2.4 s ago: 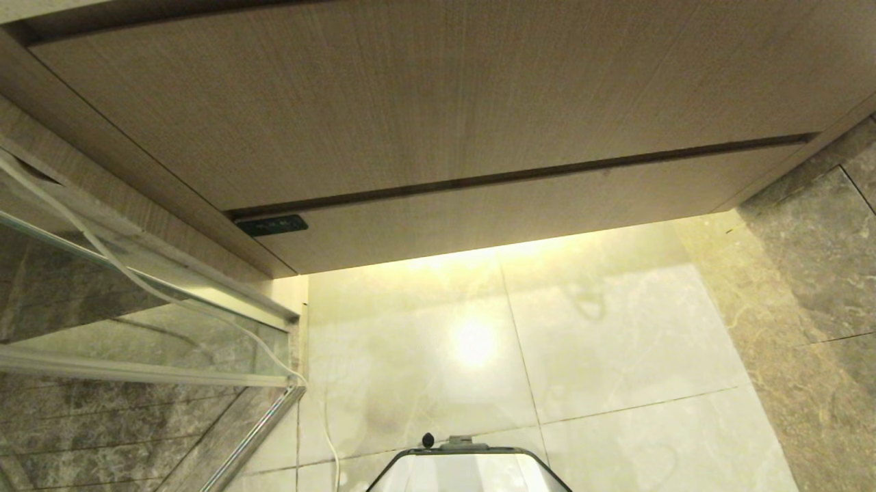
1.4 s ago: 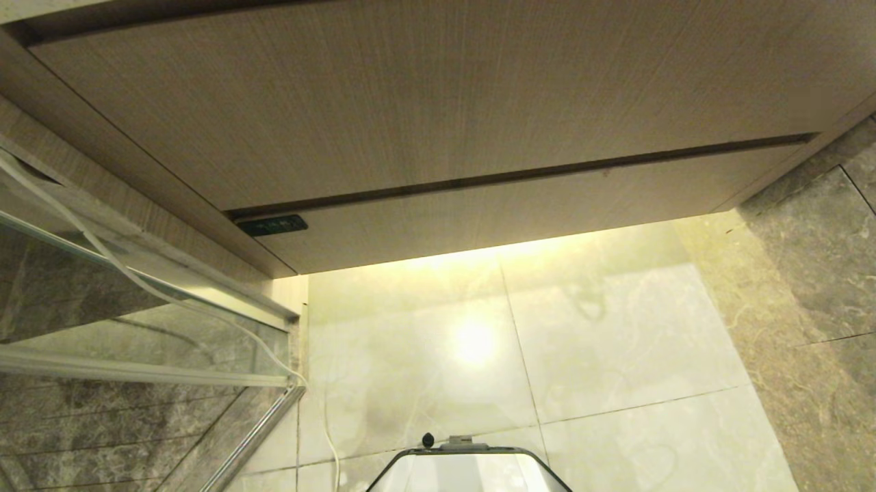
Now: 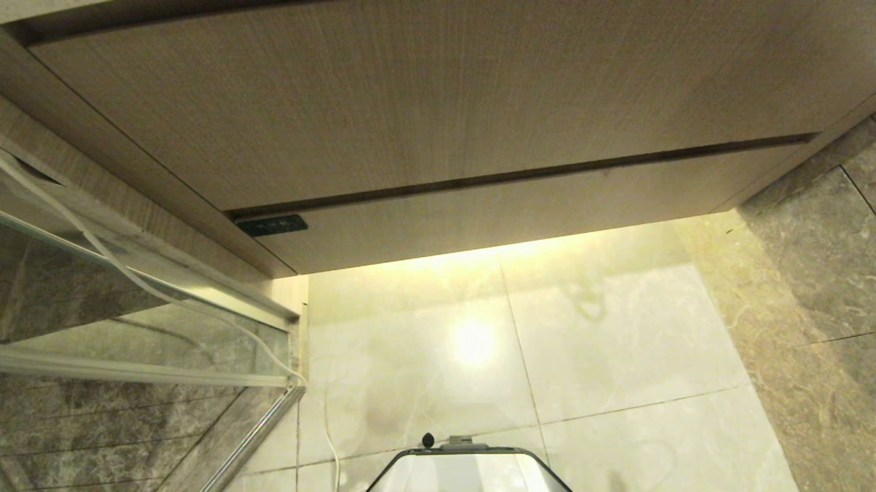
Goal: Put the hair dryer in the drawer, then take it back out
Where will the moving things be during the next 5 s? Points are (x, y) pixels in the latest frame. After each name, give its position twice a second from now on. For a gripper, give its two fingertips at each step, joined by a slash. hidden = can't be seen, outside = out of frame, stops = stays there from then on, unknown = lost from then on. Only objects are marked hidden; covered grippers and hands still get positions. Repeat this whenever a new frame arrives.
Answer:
robot's right gripper: outside outside outside (770, 303)/(787, 272) (700, 246)/(728, 177) (638, 236)/(664, 163) (620, 249)/(637, 180) (608, 237)/(621, 173) (596, 225)/(611, 164) (589, 213)/(607, 154) (584, 211)/(602, 155)

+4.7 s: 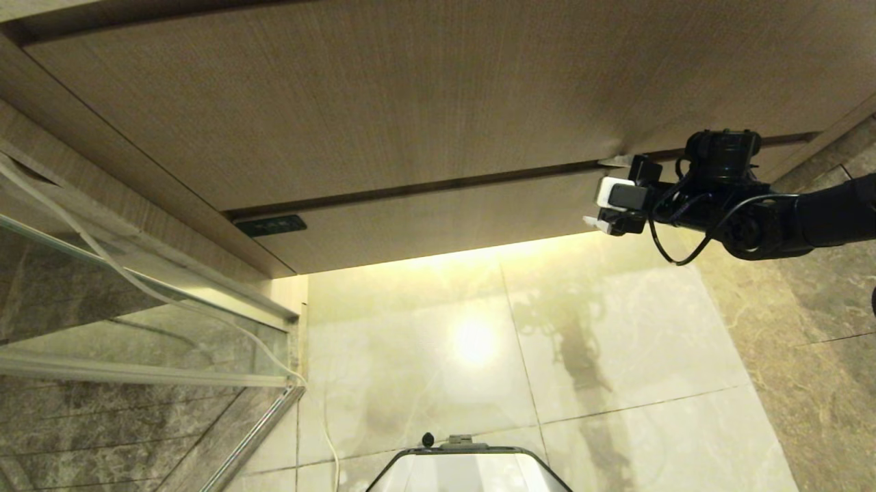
wooden drawer: (513, 210) (513, 210) (514, 213) (516, 224) (519, 239) (520, 247) (522, 251) (525, 259) (528, 268) (532, 283) (538, 303)
robot's right gripper: (587, 211)/(605, 153) (585, 216)/(604, 161) (590, 236)/(610, 183) (593, 244)/(613, 190) (599, 255)/(618, 201) (626, 269)/(649, 207) (707, 342)/(744, 264) (750, 312)/(804, 265) (865, 277)/(868, 276) outside outside

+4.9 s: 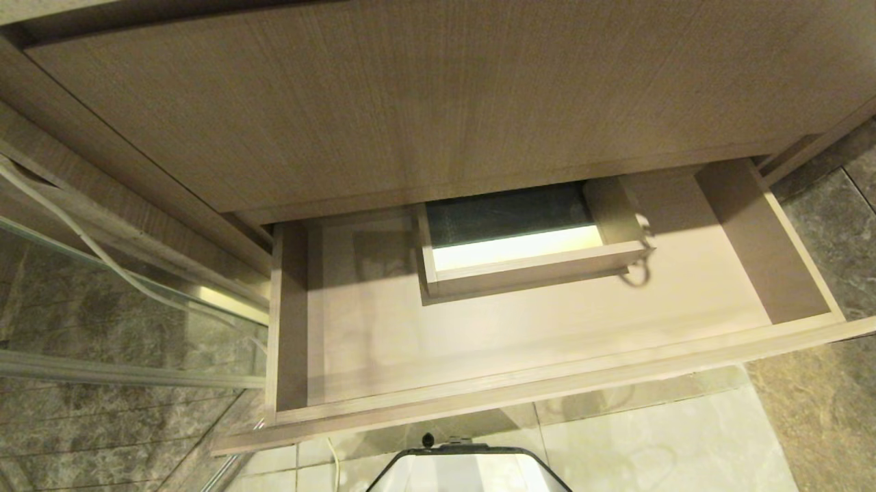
wooden drawer: (538, 301) (542, 316) (542, 318) (542, 318) (522, 319) (451, 318) (413, 312) (442, 313) (533, 319) stops

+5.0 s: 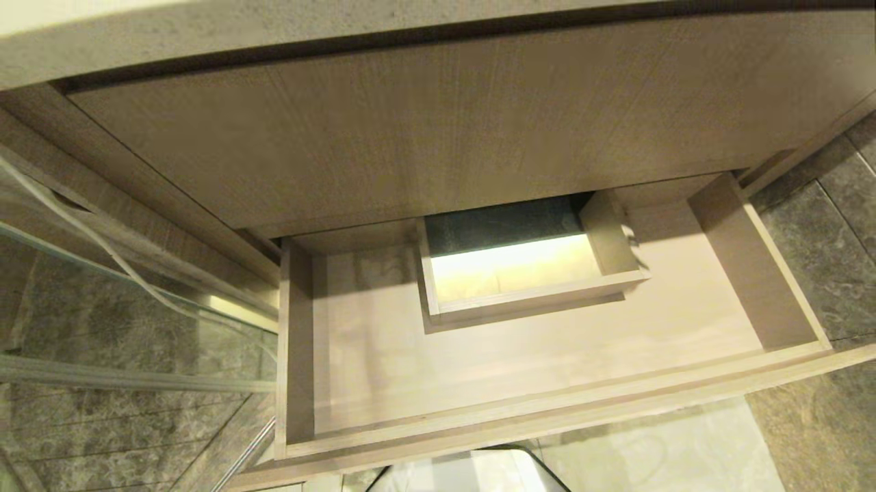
wooden drawer: (535, 323) (530, 327) (524, 332) (521, 334) (519, 337) (518, 339) (525, 362) (530, 393) (531, 404) stops
white hair dryer: hidden hidden (679, 38) (663, 62) (647, 86) (641, 99) (653, 125) (673, 167) (681, 184) stops

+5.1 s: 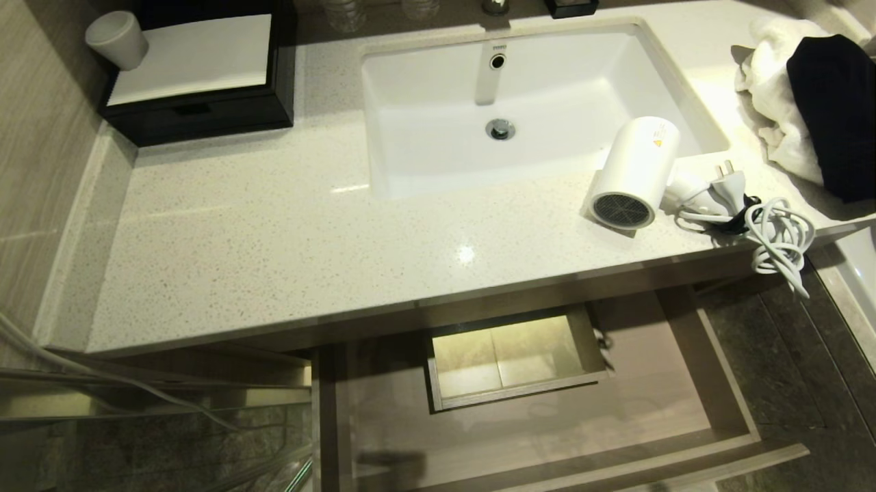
wooden drawer: (532, 407) (532, 407) (532, 407) (532, 407) (532, 407) (532, 407) (532, 407) (532, 407) (532, 405) (529, 389) (522, 355)
white hair dryer: (683, 190) (683, 190) (683, 190) (683, 190) (683, 190) (684, 190) (692, 190) (717, 184) (755, 173) (800, 154) (855, 143)
robot's right gripper: outside outside (822, 223)/outside (742, 217)/(777, 155) (715, 231)/(744, 174) (697, 236)/(719, 190) (701, 226)/(712, 199) (746, 206)/(766, 176) (798, 196)/(823, 161) (857, 177)/outside outside

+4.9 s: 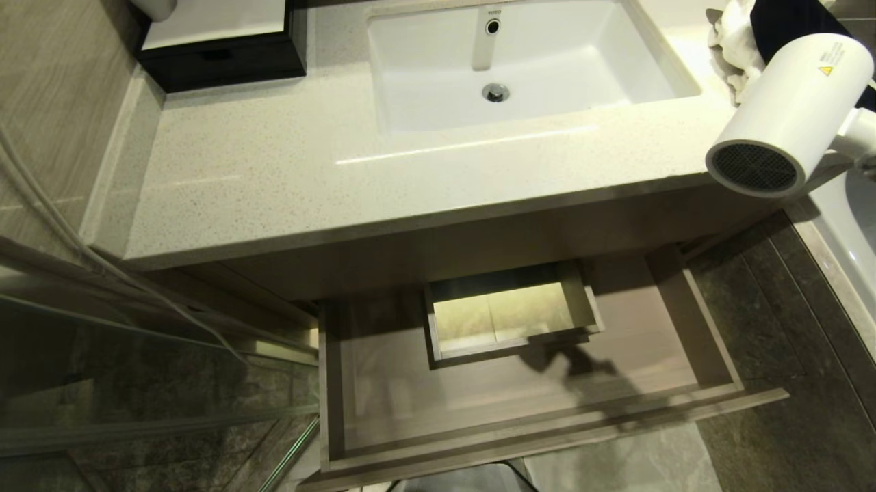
wooden drawer: (524, 365) (517, 330) (513, 302) (515, 295) (518, 288) (522, 284) (529, 278) (533, 294) (537, 309) (540, 320) (541, 323)
white hair dryer: (849, 138) (869, 155) (871, 168) (872, 190) (873, 211) (872, 219) (872, 215) (863, 222) (855, 228) (834, 240) (790, 262)
robot's right gripper: outside outside outside outside outside outside outside outside outside outside (809, 284)/(849, 280)

